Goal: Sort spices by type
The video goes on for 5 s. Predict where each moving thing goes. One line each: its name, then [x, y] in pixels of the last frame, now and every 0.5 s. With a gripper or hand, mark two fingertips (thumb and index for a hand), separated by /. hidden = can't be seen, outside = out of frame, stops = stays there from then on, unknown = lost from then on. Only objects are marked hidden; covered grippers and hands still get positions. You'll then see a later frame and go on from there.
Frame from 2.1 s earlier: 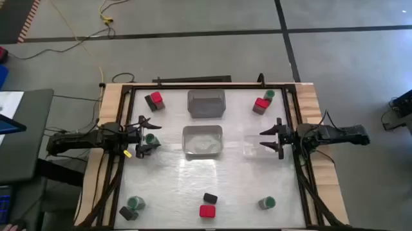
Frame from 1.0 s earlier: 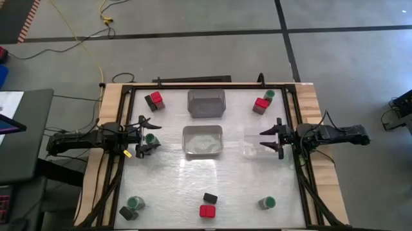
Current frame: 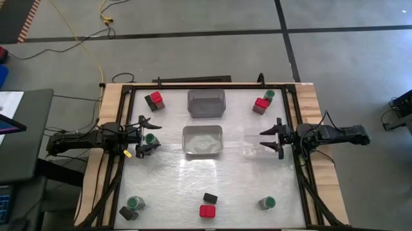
robot's left gripper: [162, 130]/[162, 145] [162, 130]/[162, 145] [162, 130]/[162, 145] [162, 129]/[162, 142] [162, 128]/[162, 140] [161, 127]/[162, 140] [163, 128]/[161, 143] [157, 133]/[151, 147] stops

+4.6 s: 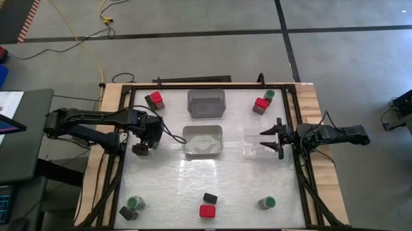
green-lidded spice jar: [152, 141] [152, 141] [152, 140] [153, 140] [154, 140] [162, 134] [184, 128] [193, 131] [197, 134] stops
robot's left gripper: [154, 133]/[149, 146] [156, 133]/[151, 146] [155, 136]/[152, 144] [155, 137]/[152, 144] [154, 137]/[155, 144] [160, 130]/[162, 137] [184, 119]/[185, 127] [197, 132]/[197, 140] stops

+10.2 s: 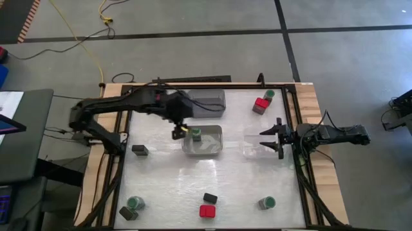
robot's left gripper: [189, 116]/[190, 127] [169, 111]/[171, 121] [165, 108]/[167, 119] [165, 109]/[169, 118] [168, 109]/[173, 118] [169, 110]/[174, 119] [170, 112]/[175, 118] [170, 112]/[175, 118] [166, 102]/[175, 109] [164, 96]/[174, 103] [160, 85]/[171, 93]

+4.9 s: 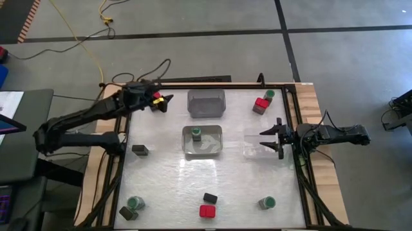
robot's left gripper: [162, 87]/[173, 94] [164, 83]/[170, 97] [165, 95]/[157, 107] [165, 93]/[156, 104] [165, 93]/[156, 103] [166, 94]/[155, 103] [165, 96]/[154, 103] [164, 97]/[154, 104] [165, 96]/[155, 103] [164, 97]/[156, 102] [165, 99]/[159, 104]

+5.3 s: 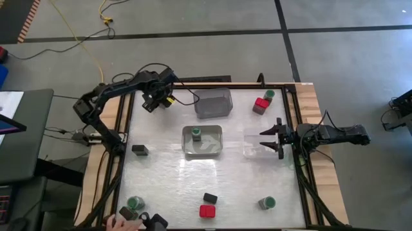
red-lidded spice container: [160, 99] [170, 92] [202, 84] [197, 93] [194, 99] [193, 99] [193, 99] [194, 99] stops
dark gray plastic bin: [213, 103] [213, 103] [213, 103] [210, 104] [206, 104] stops
human hand: [139, 230]/[142, 221] outside outside outside [185, 230]/[179, 220] [186, 229]/[181, 219] [187, 229]/[182, 220] stops
robot's left gripper: [165, 97]/[159, 103] [176, 85]/[173, 93] [203, 77]/[202, 87] [204, 88]/[205, 96] [193, 95]/[193, 102] [195, 94]/[194, 102] [196, 94]/[196, 101] [196, 94]/[196, 102] [197, 93]/[198, 101] [198, 92]/[200, 101] [200, 92]/[201, 103]

